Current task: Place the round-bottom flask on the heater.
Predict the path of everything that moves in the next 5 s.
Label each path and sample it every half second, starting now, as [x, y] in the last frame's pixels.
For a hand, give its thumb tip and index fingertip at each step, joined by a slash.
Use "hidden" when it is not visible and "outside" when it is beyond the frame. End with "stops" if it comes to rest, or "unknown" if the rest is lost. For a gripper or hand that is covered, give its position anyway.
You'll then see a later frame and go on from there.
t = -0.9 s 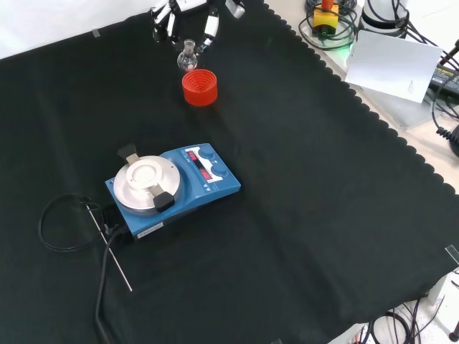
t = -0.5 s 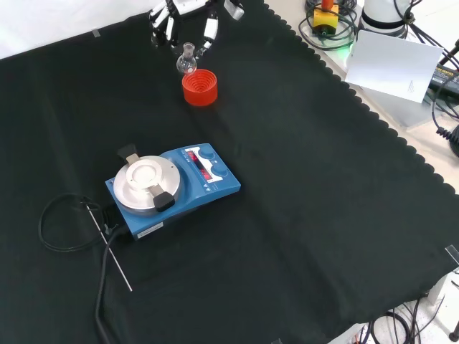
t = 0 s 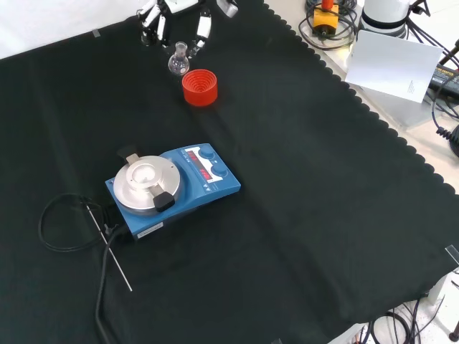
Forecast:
round-bottom glass flask: [179, 61] [165, 63] [155, 77] [152, 95] [152, 110] [148, 122] [143, 134] [141, 145] [142, 151] [142, 156] [142, 162]
robot hand: [189, 56]/[171, 53] [176, 58]/[157, 55] [167, 71]/[146, 69] [164, 89]/[143, 87] [164, 103]/[142, 103] [161, 115]/[138, 117] [156, 127]/[132, 129] [154, 138]/[130, 141] [155, 144]/[130, 148] [156, 150]/[131, 153] [155, 155]/[131, 159]

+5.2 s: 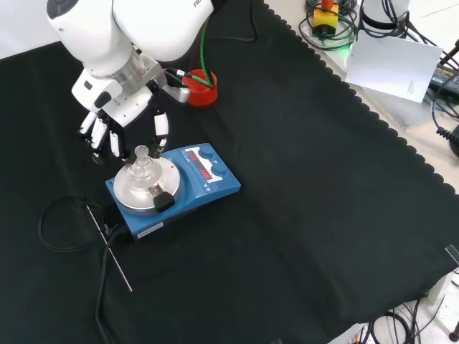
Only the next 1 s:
robot hand: [155, 157]/[131, 161] [154, 159]/[131, 163] [154, 159]/[118, 169]

